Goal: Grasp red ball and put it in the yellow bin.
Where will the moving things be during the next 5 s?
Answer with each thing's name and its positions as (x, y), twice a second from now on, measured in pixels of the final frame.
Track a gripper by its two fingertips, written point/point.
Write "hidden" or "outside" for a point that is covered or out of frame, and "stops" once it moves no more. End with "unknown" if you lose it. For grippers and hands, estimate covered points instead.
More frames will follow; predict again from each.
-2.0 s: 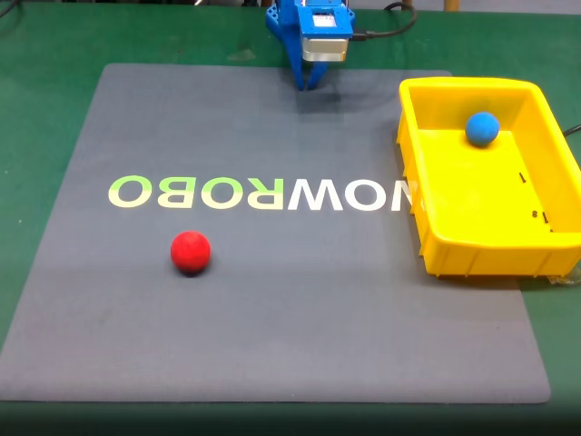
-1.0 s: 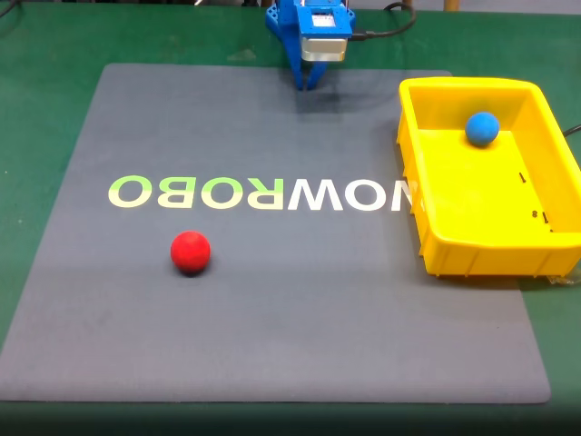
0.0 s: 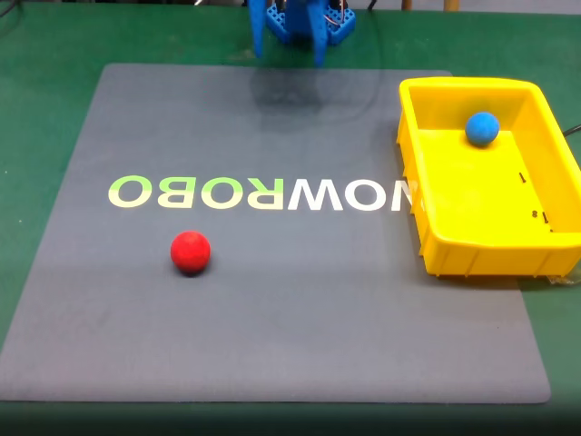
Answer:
red ball: (191, 252) (191, 252) (191, 252) (191, 252) (191, 252) (191, 252) (191, 252) (191, 252) (188, 252) (179, 237) (228, 161)
blue robot gripper: (259, 56)/(319, 65) (211, 89)/(275, 102) (172, 135)/(238, 152) (152, 183)/(219, 200) (149, 218)/(216, 234) (155, 243)/(222, 260) (165, 263)/(224, 274) (173, 270)/(206, 277) (171, 271)/(202, 277) (160, 255)/(193, 266) (206, 183)/(245, 191)

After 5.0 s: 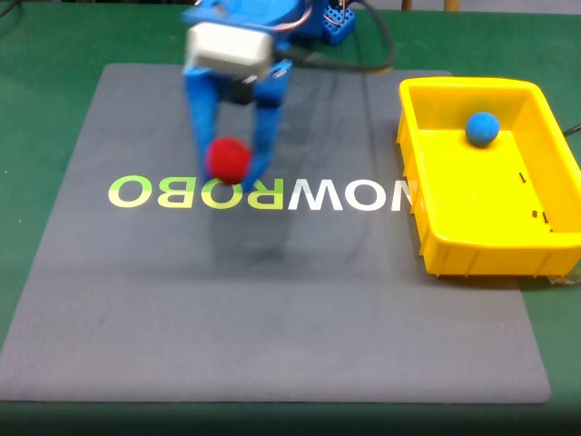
red ball: (228, 161) (323, 132) (419, 104) (514, 75) (520, 132) (527, 189) stops
blue robot gripper: (206, 183)/(245, 191) (306, 156)/(341, 159) (406, 129)/(437, 127) (507, 102)/(533, 94) (508, 100)/(546, 89) (509, 99)/(558, 83) (415, 42)/(460, 36) outside (299, 42)/(309, 41) (298, 85)/(308, 85) (303, 92)/(311, 91)

